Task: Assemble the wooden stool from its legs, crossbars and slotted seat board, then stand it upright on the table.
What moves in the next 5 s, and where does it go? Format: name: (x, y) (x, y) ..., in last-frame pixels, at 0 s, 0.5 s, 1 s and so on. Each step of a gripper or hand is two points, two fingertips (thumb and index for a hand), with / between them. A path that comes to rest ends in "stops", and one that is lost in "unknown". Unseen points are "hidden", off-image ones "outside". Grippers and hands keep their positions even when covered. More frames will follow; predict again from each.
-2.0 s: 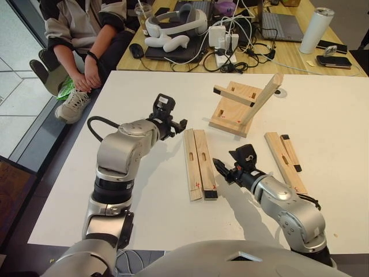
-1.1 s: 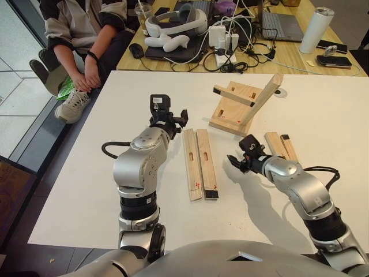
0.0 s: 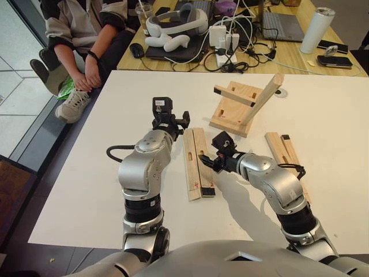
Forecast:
black-tipped wooden leg marked 2: (204, 162) (209, 155) (217, 140) (216, 131) (214, 122) (212, 119) (210, 125) (207, 114) (203, 95) (204, 93) (208, 99)
left gripper: (181, 114)/(187, 112) (183, 111)/(189, 109) (184, 111)/(191, 109) (191, 116)/(196, 114) (197, 121)/(201, 119) (194, 124)/(197, 121) (176, 122)/(179, 117) (177, 119)/(182, 113) (188, 98)/(200, 88) (197, 87)/(209, 76) (194, 84)/(205, 75)
right gripper: (198, 156)/(201, 155) (208, 166)/(220, 161) (221, 157)/(234, 151) (221, 149)/(233, 142) (221, 141)/(233, 132) (220, 136)/(232, 126) (215, 135)/(229, 123) (212, 124)/(227, 114) (209, 107)/(226, 99) (213, 109)/(229, 100) (220, 119)/(234, 109)

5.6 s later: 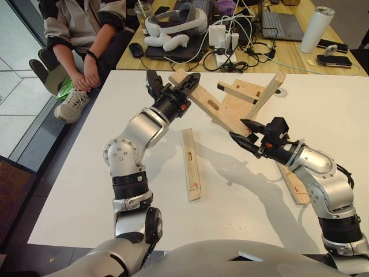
black-tipped wooden leg marked 2: (213, 106) (202, 92) (191, 79) (190, 77) (192, 84) (196, 87) (202, 85) (209, 83) (209, 82) (210, 83) (215, 83)
left gripper: (191, 81)/(200, 73) (186, 68)/(196, 61) (181, 54)/(191, 49) (180, 53)/(190, 48) (176, 64)/(186, 58) (179, 67)/(188, 61) (188, 64)/(197, 58) (197, 61)/(206, 55) (197, 60)/(207, 55) (199, 61)/(209, 56) (206, 62)/(216, 57)
right gripper: (229, 132)/(240, 119) (255, 100)/(281, 93) (282, 69)/(321, 67) (277, 96)/(313, 96) (261, 121)/(291, 122) (248, 125)/(277, 121) (233, 131)/(258, 121) (218, 138)/(240, 122) (217, 140)/(238, 124) (216, 140)/(236, 125) (213, 137)/(234, 120)

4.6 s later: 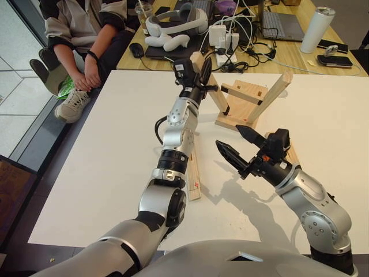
slotted wooden seat board with attached leg and crossbar: (246, 104) (247, 105) (239, 113) (234, 120) (234, 120) (234, 120) (233, 119) (231, 119) (230, 119) (229, 119) (226, 118)
black-tipped wooden leg marked 2: (211, 83) (216, 83) (206, 95) (198, 105) (200, 105) (203, 105) (201, 103) (198, 102) (196, 102) (194, 102) (191, 102)
left gripper: (199, 62)/(210, 57) (208, 62)/(218, 58) (197, 75)/(208, 71) (189, 84)/(200, 82) (191, 85)/(202, 83) (193, 86)/(204, 83) (188, 78)/(202, 75) (180, 68)/(198, 65) (173, 63)/(194, 60) (164, 58)/(188, 55) (149, 53)/(174, 51)
right gripper: (216, 140)/(236, 125) (213, 136)/(234, 119) (212, 137)/(234, 120) (212, 137)/(234, 120) (213, 135)/(235, 118) (214, 133)/(236, 116) (215, 116)/(235, 105) (216, 95)/(234, 93) (211, 96)/(228, 94) (209, 87)/(225, 84) (221, 57)/(237, 55)

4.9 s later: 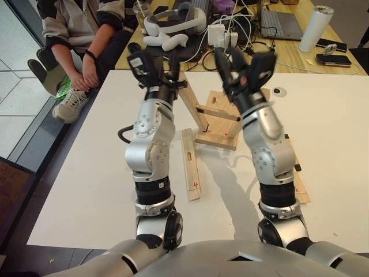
slotted wooden seat board with attached leg and crossbar: (225, 118) (226, 119) (229, 118) (232, 117) (225, 117) (231, 105) (239, 81) (239, 80) (239, 80) (231, 83) (219, 93)
black-tipped wooden leg marked 2: (191, 102) (192, 102) (195, 103) (198, 103) (191, 96) (201, 85) (212, 69) (213, 69) (214, 69) (200, 64) (186, 58)
left gripper: (149, 53)/(174, 51) outside outside (192, 37)/(208, 37) (151, 13)/(168, 11) (150, 42)/(164, 37) (159, 68)/(170, 64) (172, 73)/(184, 70) (176, 59)/(191, 57) (181, 51)/(197, 47) (176, 48)/(192, 44)
right gripper: (216, 48)/(232, 46) (242, 92)/(255, 91) (263, 125)/(275, 127) (269, 84)/(285, 84) (265, 40)/(284, 37) (252, 63)/(267, 59) (255, 69)/(269, 68) (251, 48)/(266, 45) (249, 17)/(265, 12) (245, 41)/(256, 40) (230, 99)/(236, 96)
hand on the left: (87, 84)/(88, 90) outside outside (91, 84)/(92, 91) (88, 84)/(89, 90) (88, 84)/(89, 91) (88, 83)/(89, 89) (82, 85)/(83, 92) (73, 89)/(73, 96) (64, 108)/(64, 114) (66, 114)/(65, 121)
hand on the right: (84, 80)/(90, 87) outside outside (88, 80)/(94, 88) (85, 80)/(91, 87) (85, 80)/(91, 88) (85, 78)/(91, 86) (112, 64)/(120, 68) (153, 42)/(164, 42) (208, 68)/(222, 58) (206, 73)/(219, 74)

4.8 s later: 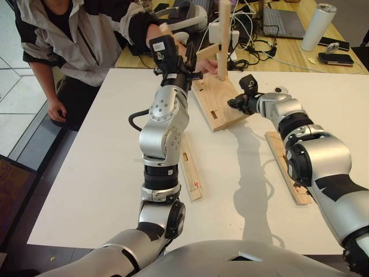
slotted wooden seat board with attached leg and crossbar: (218, 88) (220, 100) (219, 102) (220, 103) (225, 109) (228, 122) (228, 122) (228, 122) (235, 123) (242, 125) (247, 125)
black-tipped wooden leg marked 2: (181, 55) (193, 62) (193, 63) (193, 64) (197, 70) (204, 80) (204, 80) (204, 80) (208, 84) (213, 87) (215, 89)
left gripper: (176, 46)/(191, 42) (175, 51)/(193, 48) (205, 115)/(212, 117) (216, 160)/(219, 164) (226, 143)/(229, 147) (234, 164)/(236, 167) (191, 66)/(198, 66) (181, 81)/(187, 81) (180, 84)/(186, 84) (179, 87)/(186, 87) (183, 93)/(190, 92)
right gripper: (227, 103)/(232, 99) (235, 92)/(242, 91) (280, 63)/(287, 64) (307, 43)/(314, 45) (304, 42)/(311, 43) (304, 40)/(311, 42) (341, 54)/(347, 54) (269, 75)/(273, 72) (262, 97)/(268, 93) (256, 118)/(264, 114) (254, 142)/(263, 137)
hand on the left: (65, 115)/(65, 121) (66, 113)/(66, 119) (80, 95)/(78, 103) (89, 84)/(88, 94) (111, 67)/(109, 77) (81, 55)/(82, 68) (82, 57)/(86, 67) (78, 49)/(85, 59) stops
hand on the right: (206, 72)/(219, 74) (206, 75)/(220, 75) (125, 80)/(131, 87) (92, 78)/(96, 85) outside outside (76, 54)/(73, 65) (70, 51)/(67, 59) stops

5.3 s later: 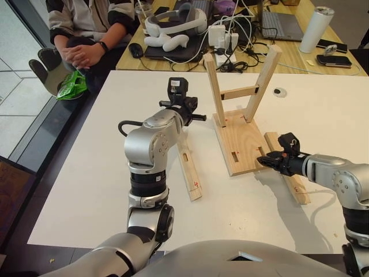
slotted wooden seat board with attached leg and crossbar: (247, 125) (218, 114) stops
black-tipped wooden leg marked 2: (215, 89) (185, 81) (182, 81) stops
wooden leg marked 3: (287, 167) (287, 167) (287, 167) (285, 167) (283, 167) (281, 167) (278, 167) stops
short wooden crossbar with black ends: (291, 153) hidden (291, 153) (290, 153) (290, 152) (290, 152) (290, 152) (290, 152) (277, 121) (255, 89) (235, 88)
left gripper: (190, 99)/(197, 99) (193, 93)/(199, 93) (178, 117)/(183, 118) (178, 120)/(184, 120) (179, 122)/(185, 123) (180, 123)/(185, 124) (181, 122)/(187, 123) (182, 121)/(188, 122) (191, 101)/(196, 102) (200, 76)/(205, 77) (202, 66)/(208, 68)
right gripper: (257, 159)/(266, 154) (225, 135)/(232, 133) (248, 109)/(263, 107) (264, 129)/(276, 128) (279, 150)/(288, 149) (288, 162)/(296, 161) (289, 162)/(297, 160) (289, 161)/(298, 158) (276, 133)/(286, 129) (252, 104)/(263, 101) (231, 104)/(242, 102)
hand on the left: (77, 48)/(84, 59) (73, 48)/(80, 59) (70, 47)/(78, 58) (73, 47)/(79, 56) (77, 46)/(80, 55) (77, 47)/(81, 56) (74, 50)/(79, 59) (71, 53)/(77, 63) (69, 52)/(76, 62) (68, 48)/(76, 58) (67, 45)/(75, 56)
hand on the right: (70, 50)/(66, 59) (66, 50)/(62, 59) (63, 49)/(59, 58) outside outside outside outside (62, 55)/(59, 63) (62, 53)/(59, 61) (62, 49)/(57, 58) (61, 46)/(57, 55)

